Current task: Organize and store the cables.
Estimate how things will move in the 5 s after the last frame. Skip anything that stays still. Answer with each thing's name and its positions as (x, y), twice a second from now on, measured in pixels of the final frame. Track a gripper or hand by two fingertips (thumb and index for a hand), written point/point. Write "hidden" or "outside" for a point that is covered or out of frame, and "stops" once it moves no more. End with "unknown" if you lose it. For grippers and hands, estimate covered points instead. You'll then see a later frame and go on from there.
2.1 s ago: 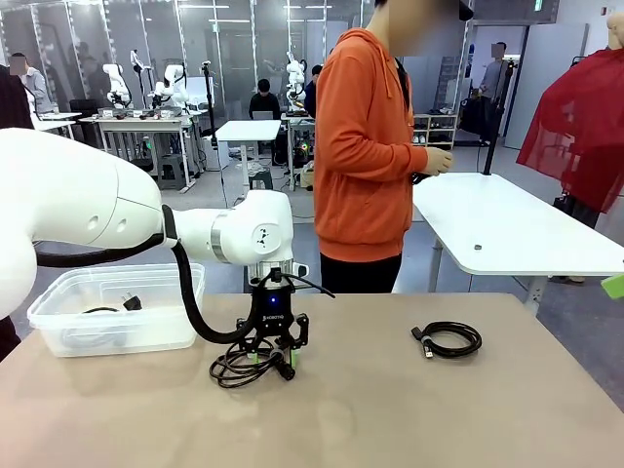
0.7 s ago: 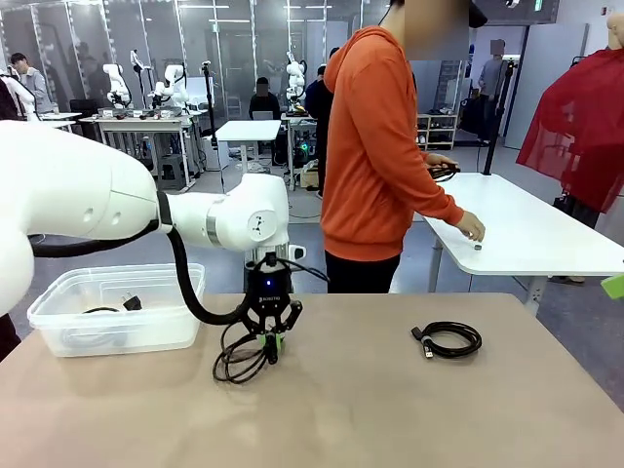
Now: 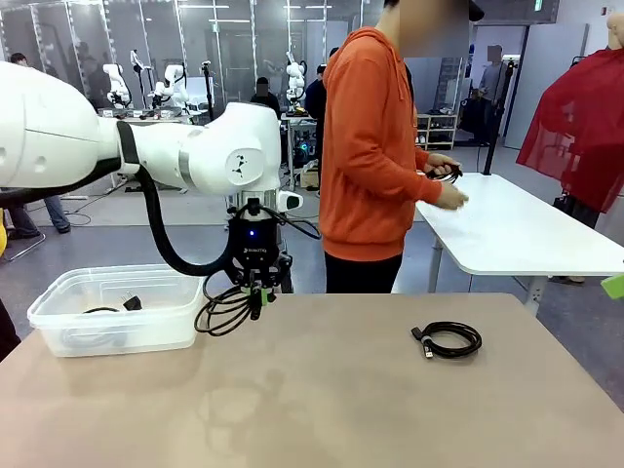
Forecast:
black power cord: (232, 305) (209, 279) (187, 275) (166, 271) (140, 269) (112, 268) (90, 270) (91, 284) (101, 294) (111, 309) (112, 307)
coiled black extension cable: (443, 173) (420, 169) (407, 172) (394, 174) hidden hidden hidden hidden hidden hidden hidden
hand on the left: (463, 197)/(467, 201) (449, 148)/(452, 154) (431, 149)/(435, 156) (413, 151)/(417, 158) (403, 157)/(407, 164) (398, 166)/(403, 173) (396, 173)/(402, 180) (409, 169)/(414, 177) (414, 169)/(420, 179) (423, 169)/(428, 180) (425, 171)/(430, 181)
hand on the right: (458, 164)/(453, 173) (434, 145)/(440, 153) (423, 148)/(429, 156) (413, 151)/(418, 159) (406, 156)/(411, 164) (402, 162)/(406, 172) (402, 167)/(406, 178) (415, 169)/(420, 180) (424, 171)/(428, 183) (430, 171)/(434, 184) (432, 172)/(437, 184)
robot's left gripper: (264, 303)/(253, 302) (244, 277)/(232, 276) (192, 266)/(183, 263) (183, 270)/(173, 267) (183, 269)/(173, 267) (141, 266)/(133, 263) (110, 273)/(102, 269) (111, 288)/(103, 285) (122, 296)/(109, 291) (124, 296)/(106, 291) (127, 289)/(98, 281)

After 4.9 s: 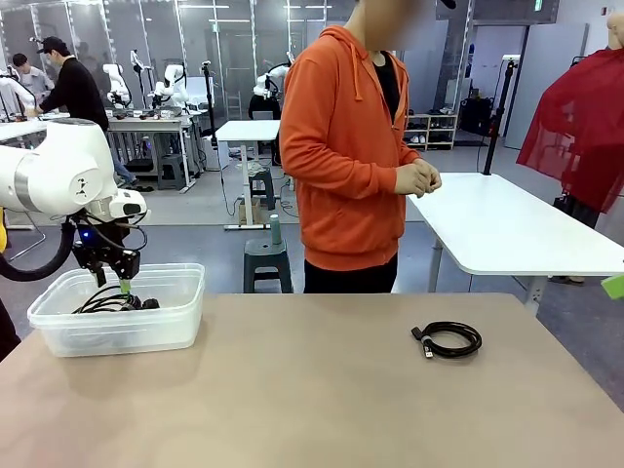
coiled black extension cable: hidden hidden (431, 175) (439, 173) (442, 173) (435, 178) (424, 185) (402, 198) (376, 220) (371, 240) (377, 247)
small gray cable strap: hidden hidden hidden (453, 171) (454, 171) (447, 176) (436, 183) (414, 195) (387, 217) (382, 242) (389, 251)
hand on the left: (425, 171)/(430, 181) (425, 171)/(430, 181) (436, 172)/(444, 180) (440, 170)/(444, 182) (442, 168)/(446, 181) (434, 179)/(436, 189) (417, 186)/(418, 198) (390, 198)/(391, 212) (363, 222)/(364, 234) (358, 237)/(359, 250) (365, 242)/(365, 256)
hand on the right: (432, 172)/(437, 184) (432, 172)/(437, 184) (441, 167)/(447, 175) (451, 163)/(451, 173) (454, 164)/(453, 176) (446, 171)/(444, 184) (435, 178)/(434, 194) (415, 190)/(416, 207) (392, 211)/(394, 226) (384, 235)/(388, 248) (390, 243)/(395, 256)
robot's left gripper: (125, 289)/(101, 283) (129, 286)/(94, 280) (126, 284)/(88, 281) (119, 285)/(80, 282) (116, 282)/(77, 279) (107, 263)/(69, 257) (100, 236)/(63, 229) (78, 224)/(45, 212) (46, 229)/(17, 212) (41, 229)/(12, 213) (48, 213)/(25, 197)
robot's right gripper: outside/(610, 289) outside/(610, 289) outside/(610, 289) outside/(610, 289) outside/(610, 289) outside/(610, 289) outside/(610, 289) outside/(615, 275) outside/(603, 250) outside/(602, 249) (610, 236)/(580, 255)

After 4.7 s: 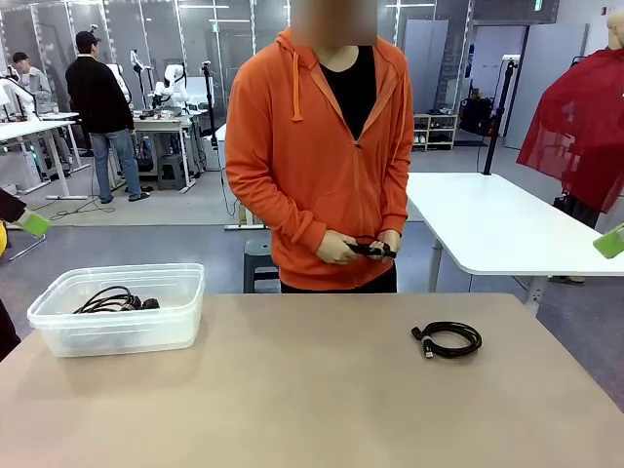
coiled black extension cable: (369, 248) (382, 246) (396, 245) (401, 245) (395, 246) (386, 248) (377, 250) (368, 253) stops
small gray cable strap: (380, 252) (394, 250) (409, 249) (412, 249) (404, 251) (395, 253) (386, 255) (376, 257) stops
hand on the left: (356, 243)/(357, 256) (371, 242)/(371, 255) (387, 240)/(385, 254) (392, 239)/(391, 252) (386, 238)/(383, 252) (377, 242)/(374, 255) (368, 244)/(365, 258) (359, 247)/(356, 260) stops
hand on the right: (381, 245)/(386, 257) (395, 242)/(402, 255) (409, 240)/(417, 252) (412, 241)/(421, 252) (403, 244)/(413, 256) (393, 246)/(403, 258) (385, 248)/(395, 260) (376, 251)/(386, 262) stops
robot's left gripper: (41, 229)/(13, 213) (46, 208)/(27, 193) (38, 217)/(23, 201) stops
robot's right gripper: outside/(602, 249) (572, 248)/(540, 265) (505, 277)/(468, 288) (473, 296)/(434, 302) (459, 315)/(422, 320) (457, 324)/(419, 328) (456, 330)/(418, 334) (456, 329)/(418, 333) (455, 338)/(417, 341) (434, 345)/(428, 346) (433, 341)/(424, 342)

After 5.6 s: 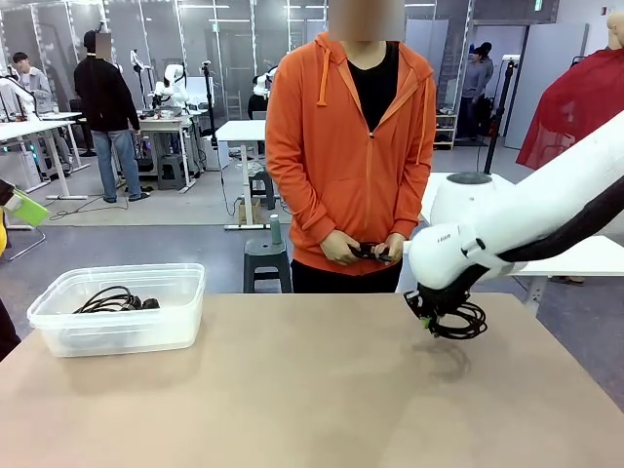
coiled black USB cable: (456, 321) (436, 305) (386, 322) (327, 346) (308, 361) (308, 365) (306, 369) stops
coiled black extension cable: (369, 252) (366, 253) hidden hidden hidden (451, 318) (471, 353) (476, 368) stops
small gray cable strap: (377, 256) (375, 257) hidden hidden hidden (441, 330) (478, 370) (489, 385) stops
hand on the left: (360, 247)/(356, 259) (357, 247)/(354, 260) (347, 246)/(344, 260) (331, 246)/(329, 259) (288, 273)/(282, 284) (317, 270)/(311, 282) (327, 268)/(322, 281) (320, 269)/(314, 282) (293, 276)/(287, 288) (288, 288)/(280, 298) (289, 284)/(282, 293)
hand on the right: (377, 250)/(387, 261) (375, 251)/(385, 262) outside outside (392, 288)/(399, 296) (462, 299)/(477, 305) (465, 325)/(481, 334) (439, 313)/(450, 324) (403, 279)/(407, 285) (394, 263)/(396, 271) (393, 266)/(395, 274)
robot's left gripper: (38, 218)/(22, 202) (38, 218)/(22, 202) (39, 218)/(22, 202) (39, 218)/(22, 202) (39, 218)/(22, 202) (39, 218)/(22, 202) (39, 218)/(22, 202) (39, 218)/(22, 202) (39, 218)/(22, 202) (39, 218)/(22, 202) (90, 216)/(62, 210)
robot's right gripper: (433, 326)/(426, 326) (414, 309)/(406, 310) (356, 320)/(348, 320) (302, 347)/(294, 347) (282, 363)/(273, 364) (282, 367)/(274, 367) (296, 364)/(263, 362) (303, 359)/(259, 357) (307, 353)/(262, 351) (329, 334)/(284, 338) (377, 311)/(338, 321)

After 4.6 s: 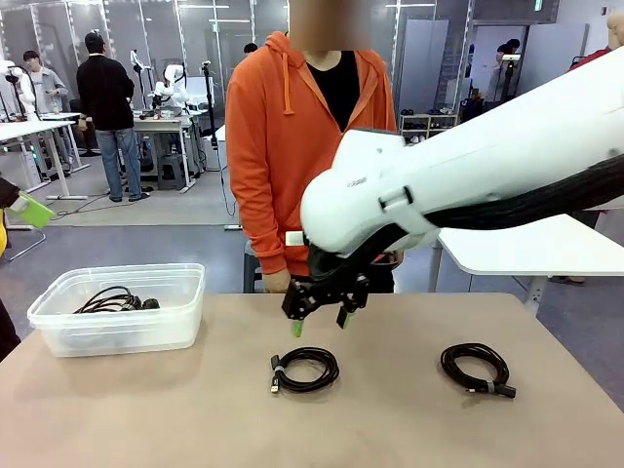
hand on the left: (287, 291)/(279, 300) (290, 282)/(283, 291) (293, 273)/(288, 282) (280, 271)/(276, 279) (245, 278)/(241, 285) (236, 281)/(231, 288) (244, 283)/(239, 290) (248, 284)/(243, 291) stops
hand on the right: (392, 260)/(394, 268) (393, 268)/(395, 276) (394, 275)/(397, 283) (380, 281)/(383, 289) (344, 283)/(347, 291) (338, 283)/(341, 291) (345, 284)/(348, 292) (349, 285)/(353, 293) stops
robot's left gripper: (42, 219)/(25, 203) (105, 216)/(73, 214) (210, 226)/(163, 234) (240, 260)/(194, 261) (252, 283)/(210, 282) (259, 296)/(219, 295) (259, 296)/(219, 294) (260, 314)/(217, 316) (279, 341)/(233, 347) (290, 352)/(244, 359) (298, 358)/(255, 364)
robot's right gripper: (335, 329)/(291, 334) (392, 306)/(355, 317) (475, 292)/(454, 313) (545, 257)/(527, 278) (593, 236)/(575, 254) (610, 235)/(586, 252) stops

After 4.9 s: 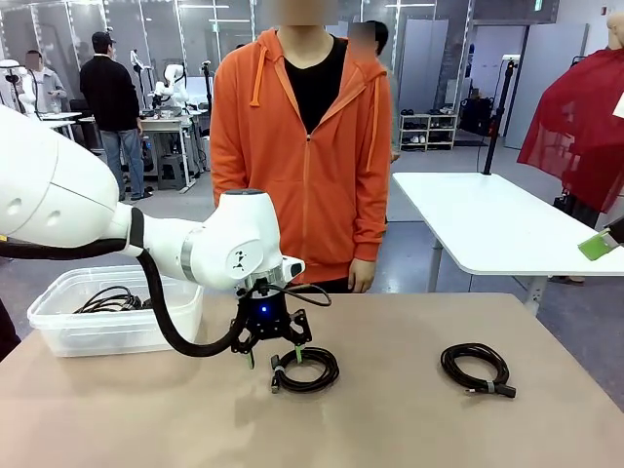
coiled black USB cable: (306, 370) (306, 370) (306, 370) (305, 370) (300, 372) (294, 354) (274, 324) (257, 312) (247, 311) (219, 296) (185, 274)
robot's left gripper: (298, 357)/(254, 364) (297, 366)/(254, 371) (293, 369)/(254, 372) (289, 375)/(261, 377) (280, 377)/(271, 378) (276, 368)/(267, 368) (255, 322)/(247, 322) (225, 304)/(218, 301) (223, 306)/(216, 303) (209, 293)/(202, 290) (152, 264)/(145, 262)

